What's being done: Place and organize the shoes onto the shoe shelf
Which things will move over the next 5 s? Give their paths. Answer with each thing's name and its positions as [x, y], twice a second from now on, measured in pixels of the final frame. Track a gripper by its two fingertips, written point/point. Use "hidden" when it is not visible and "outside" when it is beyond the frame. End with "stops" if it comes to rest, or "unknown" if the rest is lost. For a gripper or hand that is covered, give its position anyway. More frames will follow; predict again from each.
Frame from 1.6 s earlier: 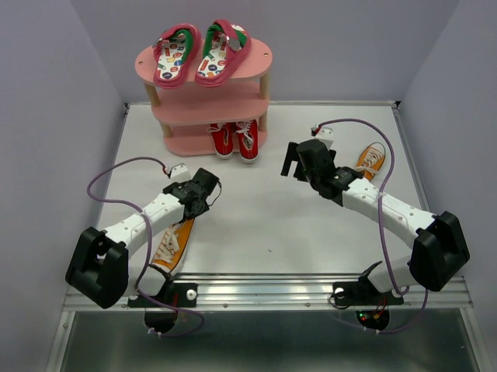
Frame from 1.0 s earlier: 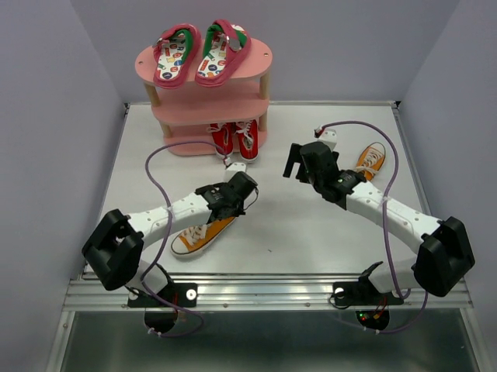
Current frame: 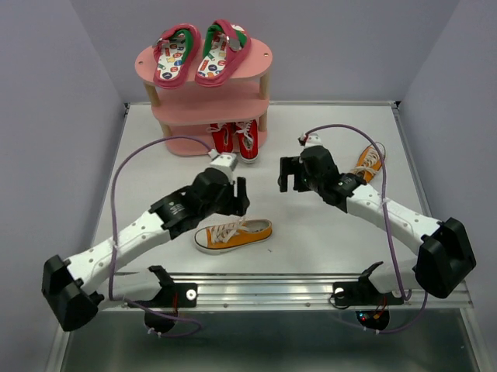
orange sneaker: [233, 236] [230, 223] [228, 211] [227, 196] [221, 195] [216, 193] [210, 192] [210, 192] [209, 193] [185, 177] [197, 142]
robot's left gripper: [230, 199]/[249, 203] [196, 190]/[216, 184] [190, 189]/[209, 181] [165, 187]/[183, 173] [162, 179]/[180, 165] [191, 189]/[206, 178] [216, 206]/[229, 200] [223, 200]/[235, 195] [230, 203]/[230, 203] [211, 194]/[211, 194] [212, 169]/[212, 169]
robot's right gripper: [278, 181]/[303, 177] [252, 226]/[267, 208] [258, 221]/[258, 221] [254, 207]/[254, 207] [218, 197]/[235, 196] [250, 172]/[274, 171] [288, 165]/[313, 169] stops

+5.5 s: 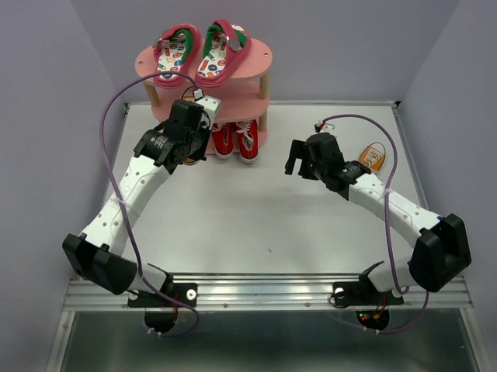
orange sneaker: [193, 126] [184, 120] [181, 110] [180, 106] [179, 104] stops
robot's left gripper: [200, 149]/[200, 149] [192, 142]/[192, 142] [189, 131]/[189, 131] [188, 124]/[188, 124] [188, 120]/[188, 120] [185, 119]/[185, 119] [185, 119]/[185, 119] [180, 112]/[185, 115] [179, 111]/[185, 113] [177, 112]/[183, 114] [175, 108]/[181, 110]

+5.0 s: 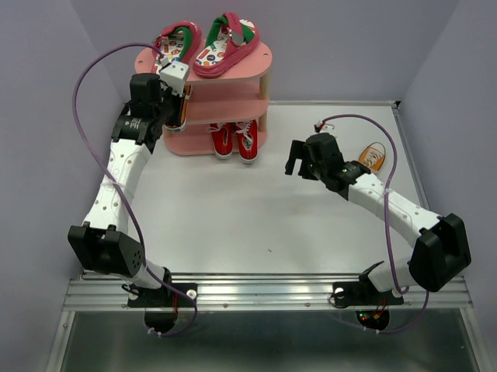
orange sneaker: [366, 167] [366, 167] [366, 167] [365, 168] [354, 171] [329, 178] [309, 184] [290, 191] [291, 205] stops
robot's left gripper: [175, 108]/[181, 110] [175, 126]/[182, 128] [180, 138]/[187, 140] [182, 139]/[189, 141] [182, 139]/[190, 142] [177, 138]/[185, 139] [162, 127]/[174, 127] [156, 124]/[169, 124] [157, 124]/[170, 123] [159, 125]/[172, 125] [161, 128]/[174, 127]
robot's right gripper: [288, 165]/[313, 169] [342, 157]/[365, 171] [353, 165]/[374, 180] [349, 174]/[367, 185] [357, 179]/[357, 179] [328, 185]/[328, 185] [312, 180]/[312, 180] [291, 189]/[291, 189] [279, 216]/[294, 211] [292, 205]/[309, 204] [295, 218]/[310, 218]

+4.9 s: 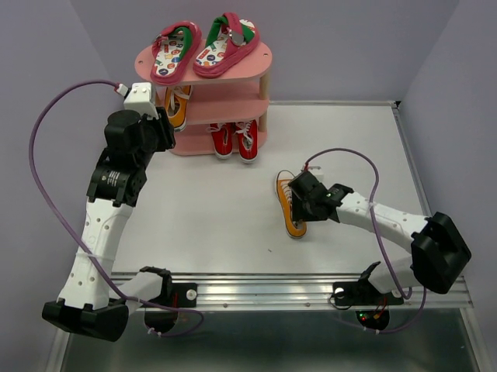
orange sneaker: [291, 205] [291, 205] [291, 205] [291, 205] [291, 204] [284, 188] [254, 148] [232, 122] [225, 115] [223, 111] [221, 109]
robot's left gripper: [160, 126]/[173, 126] [162, 128]/[175, 128] [162, 128]/[175, 127] [161, 128]/[174, 128] [159, 129]/[172, 128] [155, 129]/[168, 128] [142, 123]/[156, 121] [135, 123]/[150, 121] [134, 124]/[149, 121] [131, 125]/[145, 123] [128, 126]/[143, 123]
robot's right gripper: [296, 216]/[311, 216] [295, 204]/[312, 205] [308, 204]/[327, 207] [300, 216]/[319, 216] [299, 224]/[307, 224] [302, 212]/[302, 212] [274, 165]/[274, 165] [248, 139]/[248, 139] [241, 132]/[241, 132] [238, 129]/[238, 129] [234, 129]/[234, 129]

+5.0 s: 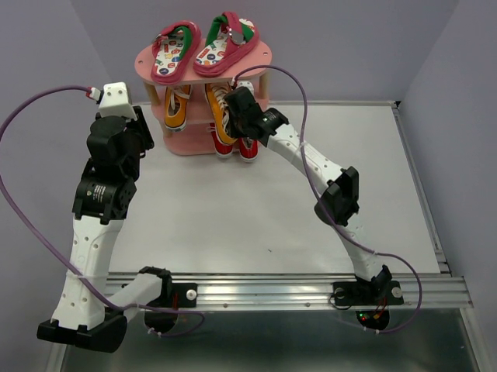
orange sneaker: [221, 109] [211, 131] [240, 160] [245, 200] [242, 206] [242, 206] [243, 206] [243, 201] [237, 174] [225, 153] [214, 128]
robot's left gripper: [128, 126]/[143, 123] [129, 128]/[144, 126] [129, 132]/[153, 129] [143, 148]/[173, 143] [180, 179]/[207, 174] [234, 221]/[256, 219] [235, 227]/[250, 224] [238, 226]/[238, 226] [231, 199]/[231, 199] [205, 168]/[205, 168] [199, 144]/[199, 144]
robot's right gripper: [234, 129]/[234, 129] [232, 151]/[232, 151] [260, 183]/[260, 183] [262, 217]/[264, 216] [246, 200]/[268, 195] [290, 168]/[314, 169] stops

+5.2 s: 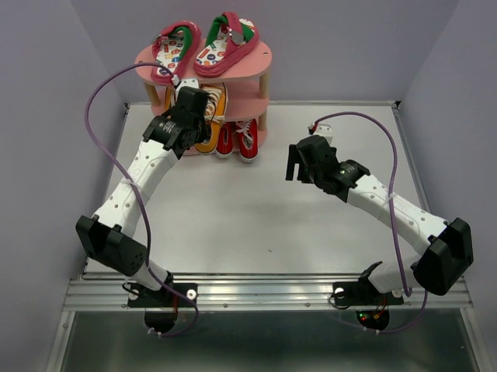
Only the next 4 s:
orange sneaker: [211, 117] [209, 110] [208, 107] [208, 104] stops
robot's left gripper: [197, 133]/[197, 133] [195, 126]/[195, 126] [195, 122]/[195, 122] [193, 118]/[193, 118] [193, 113]/[193, 113] [191, 110]/[200, 107] [187, 115]/[196, 112] [190, 133]/[199, 131] [172, 157]/[185, 157]

